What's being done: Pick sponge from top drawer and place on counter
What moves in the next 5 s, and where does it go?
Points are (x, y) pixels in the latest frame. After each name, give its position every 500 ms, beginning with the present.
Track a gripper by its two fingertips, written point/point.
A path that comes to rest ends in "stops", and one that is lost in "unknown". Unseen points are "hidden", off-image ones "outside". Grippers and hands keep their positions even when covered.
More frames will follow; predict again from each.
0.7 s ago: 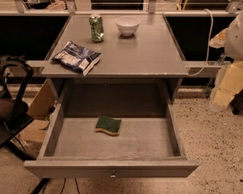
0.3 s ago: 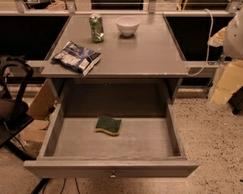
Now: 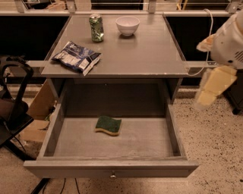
green and yellow sponge: (108, 126) (108, 126) (108, 126) (108, 126) (108, 126) (107, 127) (107, 127) (107, 125) (110, 117) (117, 99) (130, 81)
robot gripper: (200, 107)/(197, 48) (163, 112)/(167, 61) (143, 116)/(150, 71) (131, 121)/(140, 79) (119, 125)/(130, 88) (113, 130)/(120, 99) (107, 135)/(111, 110) (103, 134)/(105, 115) (104, 123)/(106, 108) (112, 105)/(113, 90) (124, 87)/(125, 70)

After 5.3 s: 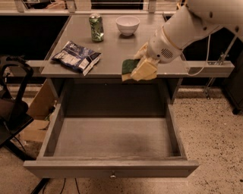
green and yellow sponge: (139, 70) (134, 52) (126, 43) (131, 49) (136, 53) (141, 56) stops
robot gripper: (133, 76)/(134, 58) (127, 59)/(130, 44) (118, 47)/(123, 37) (122, 52)/(129, 41) (128, 55)/(134, 45) (132, 58)/(138, 48) (132, 58)/(139, 48) (125, 61)/(143, 45) (122, 60)/(145, 42) (133, 50)/(155, 33) (151, 37)/(170, 25)

